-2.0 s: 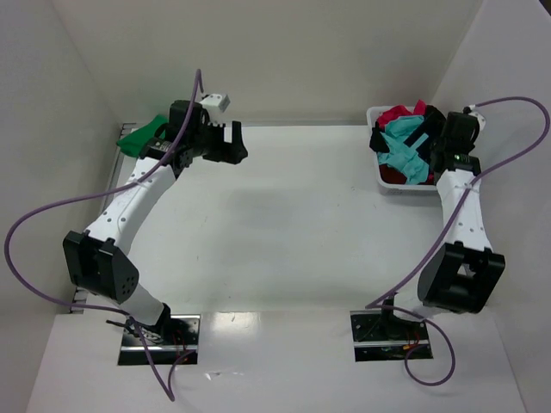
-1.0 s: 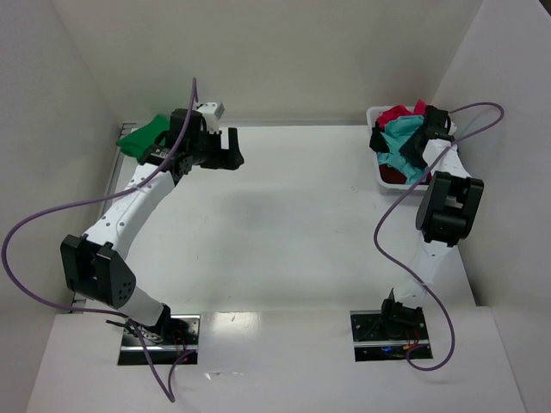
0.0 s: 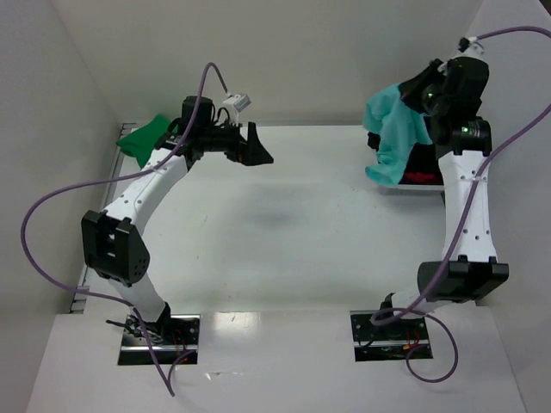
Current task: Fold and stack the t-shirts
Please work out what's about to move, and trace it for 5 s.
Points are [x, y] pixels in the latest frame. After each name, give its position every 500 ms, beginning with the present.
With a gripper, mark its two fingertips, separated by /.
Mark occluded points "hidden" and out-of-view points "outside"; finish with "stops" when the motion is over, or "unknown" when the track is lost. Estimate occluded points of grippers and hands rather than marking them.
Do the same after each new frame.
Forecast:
teal t-shirt: [396, 131] [309, 168] [288, 162] [271, 150] [250, 184] [253, 205] [254, 209] [254, 209] [255, 205] [225, 178] [211, 168]
robot's left gripper: [259, 153]/[274, 160] [306, 138]/[315, 148] [294, 134]/[294, 134] [232, 85]/[232, 85] [242, 133]/[242, 133] [230, 194]/[255, 196] [217, 235]/[243, 234] [221, 234]/[235, 234] [223, 196]/[223, 196] [186, 87]/[186, 87] [192, 82]/[192, 82]
robot's right gripper: [399, 85]/[399, 85] [340, 104]/[340, 104] [337, 121]/[337, 121] [344, 80]/[344, 80] [335, 139]/[341, 142] [324, 166]/[346, 176] [305, 175]/[327, 183] [307, 177]/[329, 185] [307, 178]/[329, 186] [271, 178]/[295, 178] [234, 169]/[258, 166]

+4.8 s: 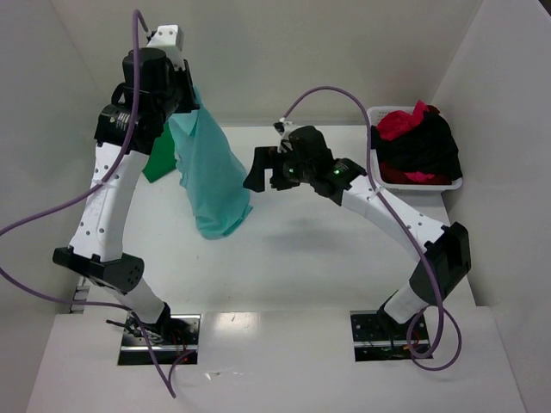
teal t-shirt: [209, 170] [213, 163] [208, 201] [207, 231] [208, 236] [208, 237] [207, 235] [226, 172] [256, 120] [257, 148] [220, 173]
robot's left gripper: [195, 90]/[195, 90] [188, 75]/[188, 75] [145, 112]/[145, 112] [175, 182]/[175, 182] [175, 197]/[175, 197] [176, 198]/[176, 198] [175, 198]/[175, 198] [152, 127]/[152, 127] [141, 82]/[141, 82] [131, 84]/[131, 84] [49, 113]/[49, 113]
robot's right gripper: [245, 183]/[269, 180] [229, 156]/[256, 154] [249, 154]/[274, 157] [245, 175]/[268, 177] [245, 201]/[265, 199] [243, 221]/[257, 218] [251, 218]/[251, 218] [298, 97]/[298, 97] [383, 57]/[383, 57] [390, 103]/[390, 103] [403, 142]/[403, 142]

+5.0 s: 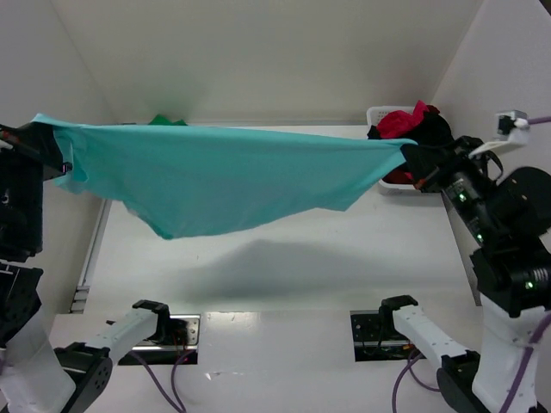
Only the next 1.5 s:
teal t-shirt: [220, 173] [234, 191] [248, 210] [263, 228]
robot's left gripper: [49, 113]/[49, 113] [179, 141]/[179, 141] [185, 143]/[212, 143] [218, 193]/[244, 196]
robot's right gripper: [403, 142]/[403, 142] [353, 195]/[353, 195] [330, 167]/[355, 177] [329, 170]/[353, 179]

